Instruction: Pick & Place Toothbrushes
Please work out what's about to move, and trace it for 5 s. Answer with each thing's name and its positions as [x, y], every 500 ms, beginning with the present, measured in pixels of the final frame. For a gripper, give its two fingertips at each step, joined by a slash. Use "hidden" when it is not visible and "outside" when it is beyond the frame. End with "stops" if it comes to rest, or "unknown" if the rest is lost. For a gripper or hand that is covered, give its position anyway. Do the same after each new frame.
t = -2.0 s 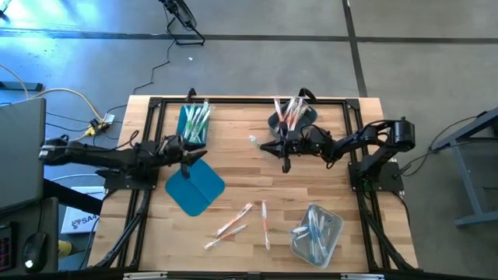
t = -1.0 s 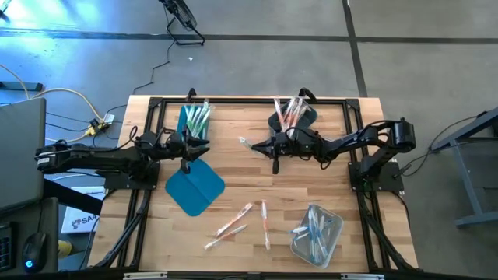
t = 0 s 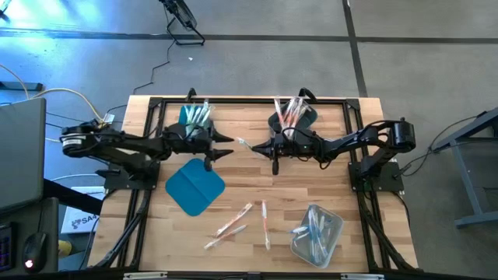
green wrapped toothbrush: [250, 147] [250, 147] [250, 147] [249, 146] [243, 141] [237, 136] [223, 126] [199, 115] [192, 115] [196, 115] [199, 116]
robot's left gripper: [234, 141]/[234, 151] [246, 141]/[245, 150] [253, 141]/[252, 150] [254, 142]/[253, 150] [253, 145]/[253, 146] [251, 143]/[251, 143] [229, 126]/[229, 126] [198, 110]/[199, 110] [188, 113]/[189, 113] [191, 117]/[193, 118] [194, 100]/[201, 104]
robot's right gripper: [252, 149]/[252, 149] [252, 148]/[252, 148] [253, 148]/[253, 148] [253, 148]/[253, 148] [253, 149]/[253, 149] [254, 155]/[254, 152] [274, 154]/[276, 143] [284, 159]/[286, 151] stops

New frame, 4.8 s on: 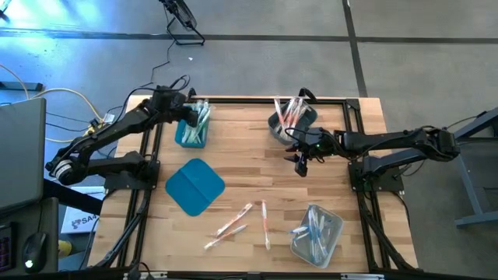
robot's left gripper: [192, 109]/[197, 112] [195, 97]/[201, 101] [197, 100]/[200, 103] [196, 100]/[199, 103] [196, 101]/[198, 104] [196, 100]/[198, 103] [196, 100]/[198, 103] [196, 99]/[198, 102] [193, 112]/[195, 116] [182, 129]/[183, 134] [183, 140]/[183, 145]
robot's right gripper: [284, 158]/[286, 152] [283, 157]/[285, 151] [281, 156]/[283, 149] [280, 156]/[282, 150] [280, 161]/[281, 155] [280, 152]/[282, 146] [280, 151]/[283, 145] [280, 150]/[283, 144] [280, 151]/[283, 145] [276, 159]/[277, 152] [277, 180]/[276, 173]

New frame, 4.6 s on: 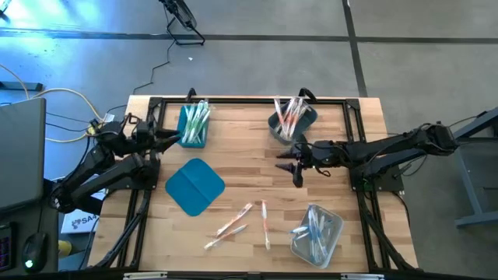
orange wrapped toothbrush: [265, 225] [265, 225] [265, 225] [265, 225] [265, 225] [265, 225] [265, 225] [265, 225] [265, 225] [266, 223] [269, 214]
robot's left gripper: [180, 132]/[181, 137] [184, 141]/[184, 145] [187, 139]/[187, 143] [193, 138]/[193, 142] [193, 138]/[193, 142] [193, 138]/[193, 142] [193, 140]/[193, 144] stops
robot's right gripper: [275, 164]/[276, 157] [278, 184]/[276, 176] [277, 184]/[276, 176] [277, 183]/[275, 176] [275, 180]/[274, 173] [271, 180]/[272, 175] [260, 192]/[261, 190] [264, 208]/[264, 208] [262, 213]/[268, 210] [261, 212]/[268, 208] [266, 199]/[268, 198]

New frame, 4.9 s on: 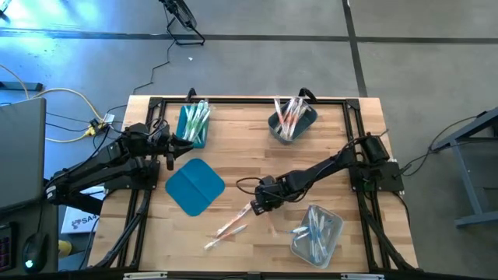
orange wrapped toothbrush: [268, 216] [273, 207] [277, 196] [285, 182] [293, 167] [292, 151] [289, 137] [289, 130] [289, 123] [289, 118] [289, 118]
robot's right gripper: [266, 201]/[269, 200] [265, 194]/[265, 193] [263, 184]/[263, 184] [280, 169]/[280, 169] [292, 167]/[292, 167] [291, 143]/[292, 143] [278, 117]/[278, 116] [287, 101]/[287, 101] [292, 99]/[292, 99] [289, 102]/[290, 102] [290, 106]/[292, 105]

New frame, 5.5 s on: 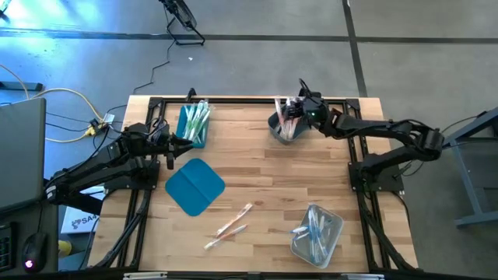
robot's left gripper: [192, 143]/[193, 146] [192, 143]/[193, 146] [192, 142]/[193, 146] [194, 144]/[195, 148] [205, 157]/[206, 161] [212, 170]/[213, 175] [225, 181]/[226, 186] [230, 196]/[231, 201] [225, 210]/[227, 215] [225, 223]/[227, 227] [226, 224]/[229, 228]
robot's right gripper: [291, 102]/[297, 101] [282, 112]/[285, 111] [280, 121]/[281, 119] [276, 129]/[278, 125] [274, 137]/[276, 132] [275, 139]/[277, 134] [276, 139]/[277, 135] [278, 143]/[279, 138] stops

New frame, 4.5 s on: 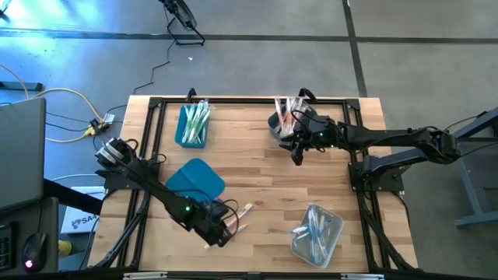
orange wrapped toothbrush: [234, 220] [234, 220] [234, 220] [235, 223] [236, 222] [236, 203] [237, 180] [240, 150] [245, 120] [258, 110] [261, 110]
robot's left gripper: [225, 223]/[227, 227] [226, 224]/[229, 228] [229, 220]/[232, 224] [229, 225]/[232, 229] [230, 225]/[231, 225] [231, 213]/[231, 214] [231, 188]/[231, 189] [231, 150]/[231, 150] [236, 122]/[237, 123] [253, 115]/[253, 115] [255, 114]/[255, 115]
robot's right gripper: [279, 144]/[281, 140] [280, 145]/[281, 140] [280, 145]/[281, 140] [281, 145]/[283, 141] [281, 146]/[283, 141] [284, 151]/[286, 147] [284, 161]/[284, 157] [283, 160]/[283, 156] [282, 146]/[283, 141] [278, 140]/[280, 136] [273, 128]/[276, 121]

